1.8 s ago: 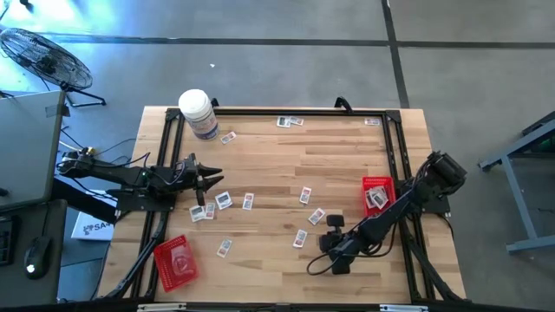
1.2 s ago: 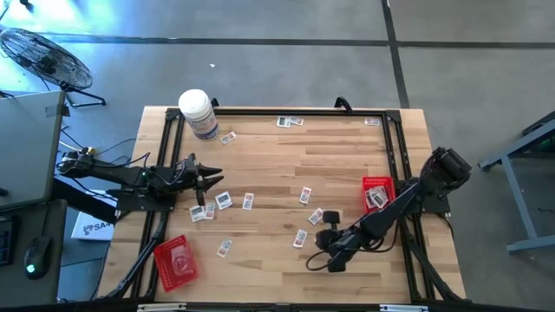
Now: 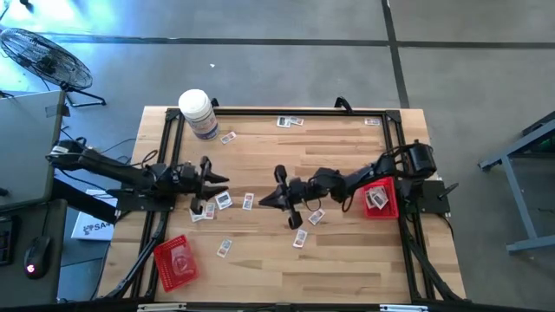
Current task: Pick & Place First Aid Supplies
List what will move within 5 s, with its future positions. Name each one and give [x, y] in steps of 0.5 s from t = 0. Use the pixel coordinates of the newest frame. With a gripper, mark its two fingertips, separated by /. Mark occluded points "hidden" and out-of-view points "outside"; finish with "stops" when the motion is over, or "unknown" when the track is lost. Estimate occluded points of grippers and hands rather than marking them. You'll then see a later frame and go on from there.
small white bandage packet: [257, 204] [250, 205] [251, 207] [252, 207] [254, 205] hidden hidden hidden hidden hidden [178, 261]
robot's left gripper: [230, 183]/[229, 189] [260, 205]/[257, 213] [265, 212]/[261, 220] [264, 216]/[264, 217] [243, 215]/[243, 215] [190, 249]/[190, 249] [181, 266]/[181, 266] [174, 265]/[176, 270] [190, 259]/[192, 265] [227, 232]/[230, 236] [227, 238]/[228, 243]
robot's right gripper: [260, 203]/[260, 203] [257, 207]/[257, 207] [258, 212]/[258, 212] [257, 212]/[256, 209] [266, 233]/[260, 222] stops

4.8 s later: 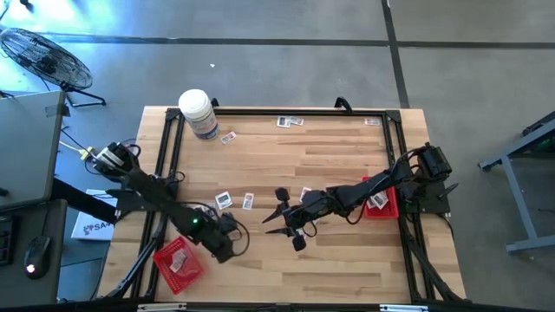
robot's left gripper: [228, 235]/[230, 241] [227, 235]/[228, 241] [226, 236]/[227, 242] [226, 239]/[226, 239] [225, 243]/[225, 243] [191, 253]/[191, 253] [178, 252]/[179, 253] [193, 230]/[196, 236] [210, 198]/[214, 202] [205, 198]/[208, 203] [214, 200]/[214, 205]

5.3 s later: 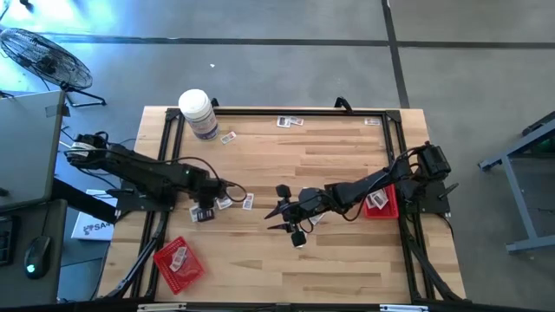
robot's left gripper: [212, 199]/[213, 204] [212, 201]/[213, 205] [214, 200]/[214, 200] [215, 197]/[215, 197] [198, 221]/[198, 221] [184, 252]/[184, 252] [173, 254]/[175, 258] [209, 214]/[211, 221] [226, 188]/[229, 193] stops
robot's right gripper: [267, 228]/[265, 220] [267, 228]/[265, 220] [267, 228]/[265, 220] [268, 228]/[265, 220] [268, 229]/[266, 220] [268, 229]/[266, 220] [268, 228]/[265, 220] [264, 223]/[262, 214] [262, 198]/[264, 191] [251, 199]/[253, 192] [249, 201]/[251, 194]

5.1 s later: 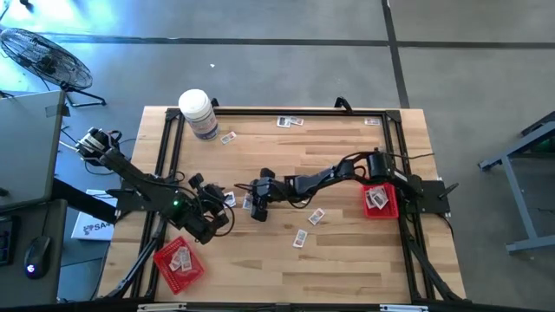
small white bandage packet: [248, 201] [248, 199] [246, 203] [241, 213] [239, 213] [240, 213] [240, 213] hidden [184, 257] hidden hidden
robot's left gripper: [225, 188]/[229, 194] [227, 189]/[231, 194] [236, 208]/[238, 214] [240, 206]/[242, 213] [244, 210]/[245, 216] [244, 211]/[244, 212] [244, 218]/[244, 218] [194, 254]/[194, 254] [178, 264]/[178, 264] [173, 251]/[175, 256] [179, 246]/[181, 252]
robot's right gripper: [249, 201]/[251, 195] [250, 197]/[250, 196] [245, 204]/[245, 204] [243, 214]/[243, 214] [240, 213]/[240, 212] [240, 214]/[240, 211] [248, 214]/[249, 203] [264, 222]/[265, 211] [262, 223]/[263, 213] [262, 226]/[262, 216] [271, 235]/[270, 225]

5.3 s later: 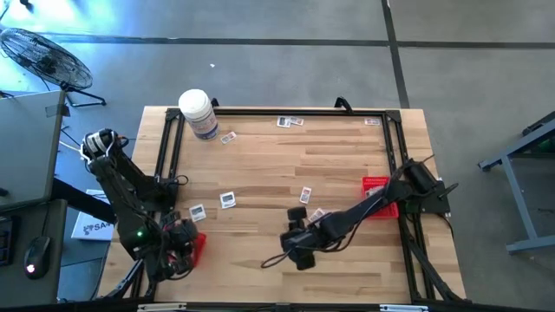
small white bandage packet: hidden hidden hidden hidden hidden [299, 235] [289, 241] [280, 245] [276, 244] [274, 244] [268, 243]
robot's left gripper: [197, 239]/[199, 245] [196, 264]/[196, 271] [181, 280]/[182, 286] [209, 261]/[209, 268] [221, 240]/[222, 247] [236, 234]/[237, 240] [265, 235]/[265, 242] [274, 237]/[274, 245] [279, 240]/[278, 251] [278, 244]/[278, 246] [265, 246]/[265, 246]
robot's right gripper: [289, 244]/[287, 234] [294, 255]/[292, 246] [293, 255]/[291, 246] [299, 251]/[298, 242] [300, 247]/[300, 242] [298, 244]/[298, 244] [289, 247]/[289, 247] [283, 251]/[283, 251] [275, 250]/[275, 250] [274, 247]/[274, 246] [277, 240]/[277, 231]

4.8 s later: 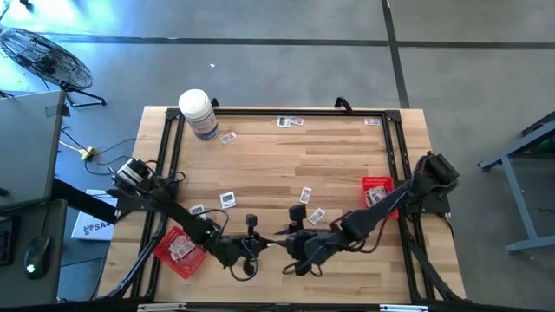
small white bandage packet: [273, 244] hidden hidden hidden hidden [181, 244] hidden hidden [181, 244] stops
small white bandage packet: [317, 216] [317, 216] [317, 216] [317, 216] [317, 216] hidden hidden hidden hidden hidden [295, 231]
robot's left gripper: [275, 244]/[275, 244] [213, 258]/[213, 258] [180, 244]/[180, 244] [180, 242]/[182, 247] [205, 251]/[207, 259] [238, 217]/[241, 224] [246, 209]/[250, 215] [247, 208]/[250, 215] [258, 209]/[262, 215] [275, 217]/[278, 223] [290, 227]/[291, 234]
robot's right gripper: [276, 241]/[275, 235] [279, 243]/[278, 234] [277, 240]/[276, 230] [276, 241]/[276, 231] [300, 235]/[301, 226] [308, 225]/[310, 217] [310, 223]/[312, 216] [310, 219]/[310, 217] [305, 222]/[305, 222] [294, 235]/[294, 235] [300, 230]/[300, 228]

